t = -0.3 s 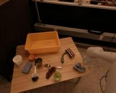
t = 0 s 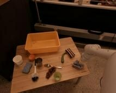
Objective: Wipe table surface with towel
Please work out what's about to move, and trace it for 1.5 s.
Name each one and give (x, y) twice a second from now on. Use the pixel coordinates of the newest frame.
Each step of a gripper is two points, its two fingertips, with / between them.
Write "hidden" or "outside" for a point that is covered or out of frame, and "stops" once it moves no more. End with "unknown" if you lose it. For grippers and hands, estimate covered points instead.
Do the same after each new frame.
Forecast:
blue-grey towel: (78, 65) (74, 61) (71, 62) (69, 67)
robot's right gripper: (79, 63)/(80, 63) (75, 60)/(76, 60) (71, 61)/(72, 61) (67, 66)/(67, 66)

